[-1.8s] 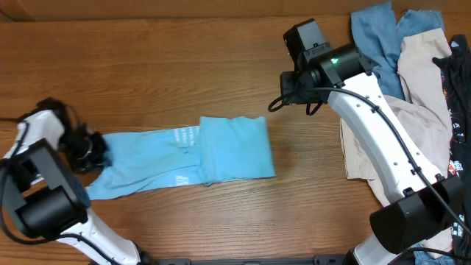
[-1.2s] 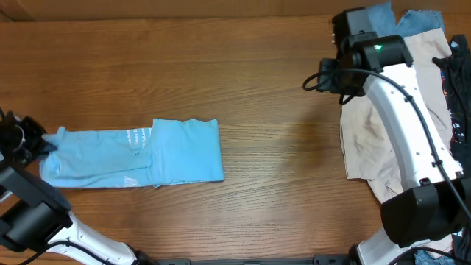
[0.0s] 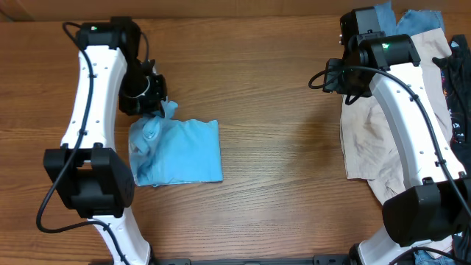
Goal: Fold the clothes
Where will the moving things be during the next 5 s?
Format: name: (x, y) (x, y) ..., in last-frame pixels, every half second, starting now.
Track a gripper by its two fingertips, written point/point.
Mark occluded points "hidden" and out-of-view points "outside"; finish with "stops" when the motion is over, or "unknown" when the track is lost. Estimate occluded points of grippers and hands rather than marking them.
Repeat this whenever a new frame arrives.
robot's left gripper: (161, 116)/(162, 116) (173, 121)/(174, 121) (187, 121)/(188, 121) (185, 128)/(196, 127) (151, 129)/(159, 127) (144, 131)/(153, 128) (148, 157)/(157, 155) stops
robot's right gripper: (329, 85)/(350, 87) (329, 86)/(351, 89) (329, 87)/(351, 89) (329, 87)/(351, 89) (299, 96)/(317, 96) (218, 127)/(232, 120) (188, 142)/(201, 136) (211, 164)/(226, 159) (198, 139)/(209, 133) (182, 150)/(191, 145) (217, 170)/(227, 164)

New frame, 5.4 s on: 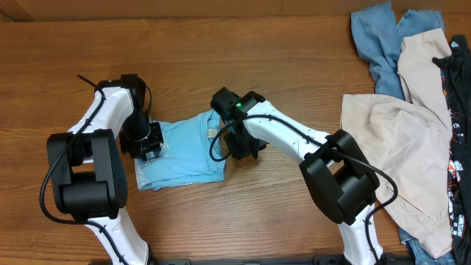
light blue t-shirt: (181, 153) (178, 161) (177, 161) (178, 169) (195, 167) (205, 162) (205, 164) (206, 166) (185, 161) (133, 143) (80, 125)
robot's left gripper: (147, 160)/(156, 158) (144, 170)/(151, 169) (138, 130)/(154, 126) (145, 160)/(157, 157) (156, 174)/(161, 173) (154, 127)/(176, 122) (174, 126)/(192, 121) (199, 133)/(206, 131) (163, 130)/(164, 130) (67, 138)/(69, 136) (34, 110)/(36, 108)
robot's right gripper: (242, 154)/(253, 149) (240, 139)/(251, 136) (209, 154)/(218, 151) (212, 169)/(221, 168) (222, 148)/(232, 144) (233, 126)/(247, 120) (248, 104)/(266, 96) (258, 100)/(276, 93) (261, 100)/(280, 94) stops

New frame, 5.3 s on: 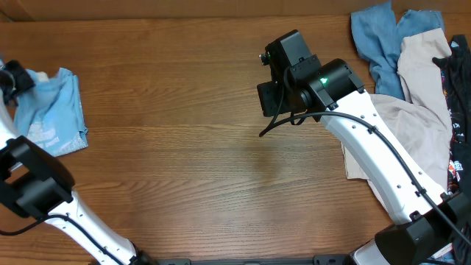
robot's left gripper: (17, 89)/(32, 80) (8, 86)/(40, 68) (83, 108)/(83, 108) (86, 146)/(86, 146) (78, 155)/(78, 155) (96, 106)/(113, 99) (128, 111)/(165, 103) (102, 108)/(152, 107) (86, 174)/(139, 172) (93, 202)/(143, 199) (93, 203)/(143, 200)
robot's right gripper: (263, 101)/(282, 96) (263, 102)/(282, 97) (265, 105)/(284, 100) (266, 107)/(285, 102) (265, 105)/(284, 100) (282, 68)/(315, 64) (280, 74)/(316, 72) (312, 83)/(349, 86) (324, 140)/(364, 141) (323, 154)/(362, 155) (325, 146)/(366, 144)

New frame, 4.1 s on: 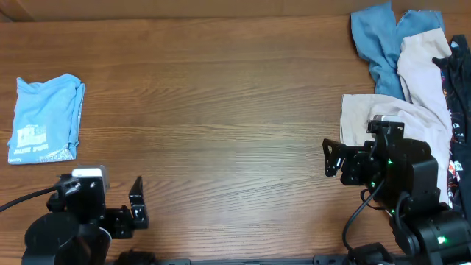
robot's left gripper: (87, 181)/(140, 178) (93, 203)/(143, 200) (93, 203)/(143, 201) (94, 203)/(144, 201) (94, 203)/(144, 201) (94, 203)/(144, 201) (94, 203)/(144, 201) (87, 199)/(138, 193) (108, 171)/(152, 168) (115, 150)/(158, 149) (127, 155)/(168, 157)
robot's right gripper: (324, 142)/(364, 143) (324, 154)/(363, 156) (328, 144)/(369, 143) (336, 150)/(374, 147) stops

